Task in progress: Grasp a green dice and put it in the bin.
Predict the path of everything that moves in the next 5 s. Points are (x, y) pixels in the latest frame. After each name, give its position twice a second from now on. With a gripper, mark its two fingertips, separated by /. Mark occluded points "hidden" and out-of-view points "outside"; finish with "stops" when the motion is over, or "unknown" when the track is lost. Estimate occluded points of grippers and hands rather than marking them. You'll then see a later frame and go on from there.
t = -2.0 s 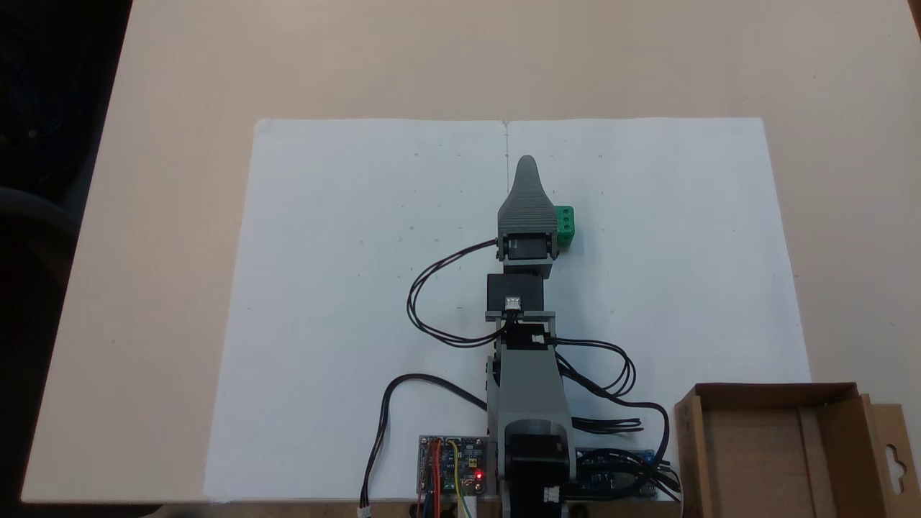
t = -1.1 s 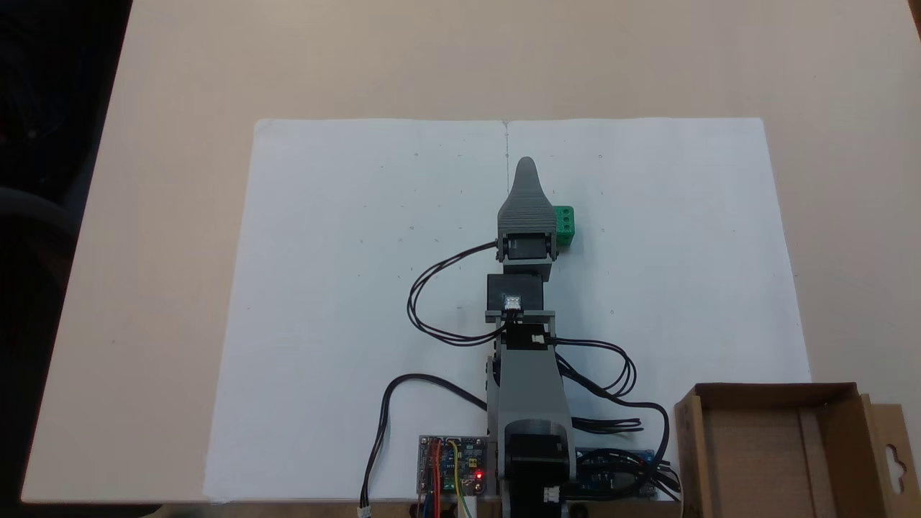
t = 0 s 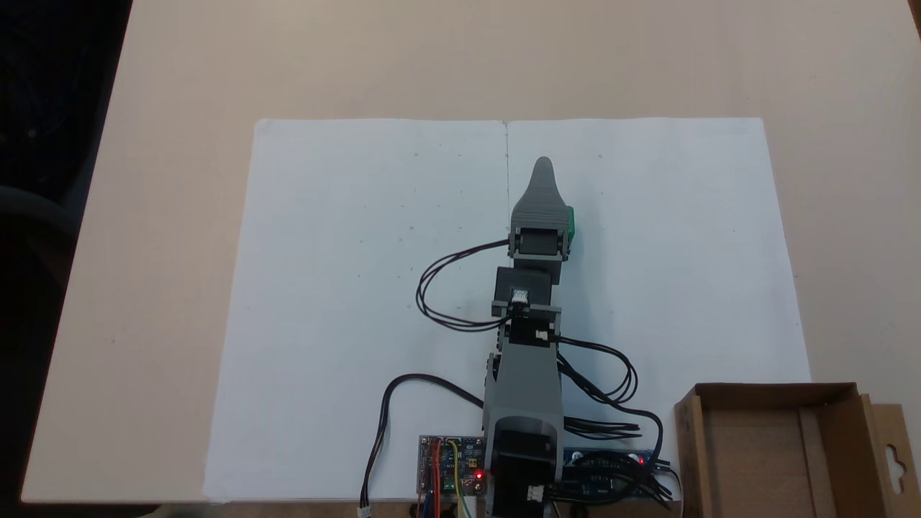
gripper: (546, 152)/(543, 174) (553, 136)/(548, 177) (535, 165)/(532, 212) (544, 155)/(542, 201) (555, 170)/(557, 213) (554, 177)/(557, 219) (553, 182)/(556, 223) (557, 178)/(555, 219) (556, 183)/(554, 223) stops

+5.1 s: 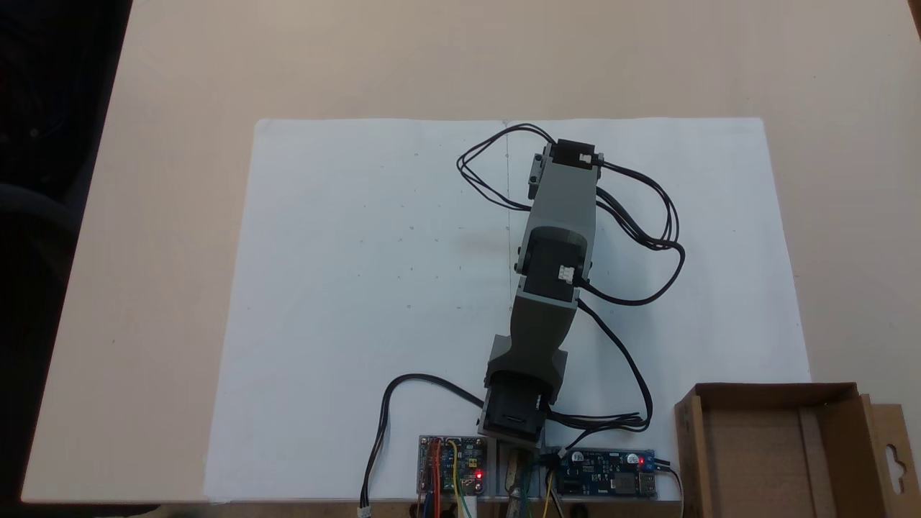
gripper: (557, 188)/(554, 224) (561, 203)/(559, 224) (638, 138)/(629, 162) (842, 225)/(809, 234) (883, 396)/(845, 388) (852, 433)/(817, 426) (859, 436)/(796, 427) outside/(867, 375) (864, 77)/(813, 112) (581, 75)/(560, 122) (532, 138)/(525, 177)

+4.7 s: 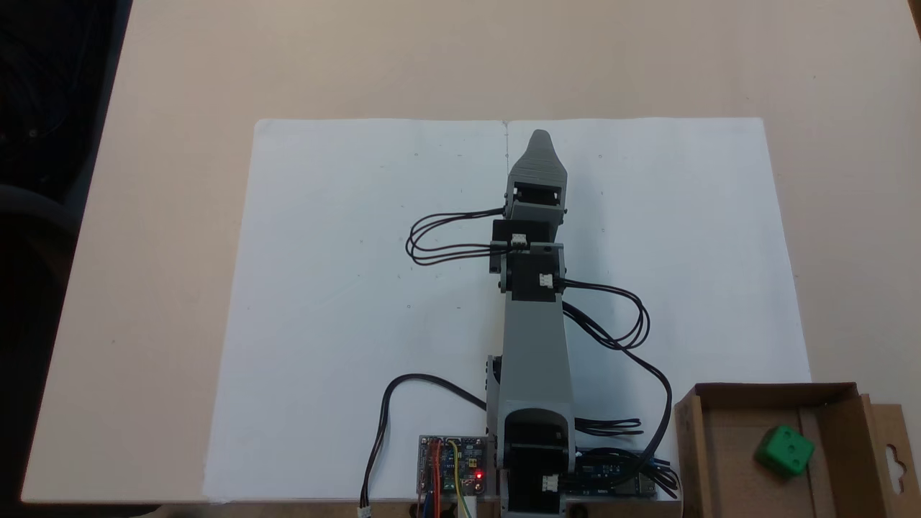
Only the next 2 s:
gripper: (537, 118)/(526, 163) (530, 150)/(525, 185) (531, 163)/(526, 186) (534, 162)/(528, 175) (529, 161)/(524, 174)

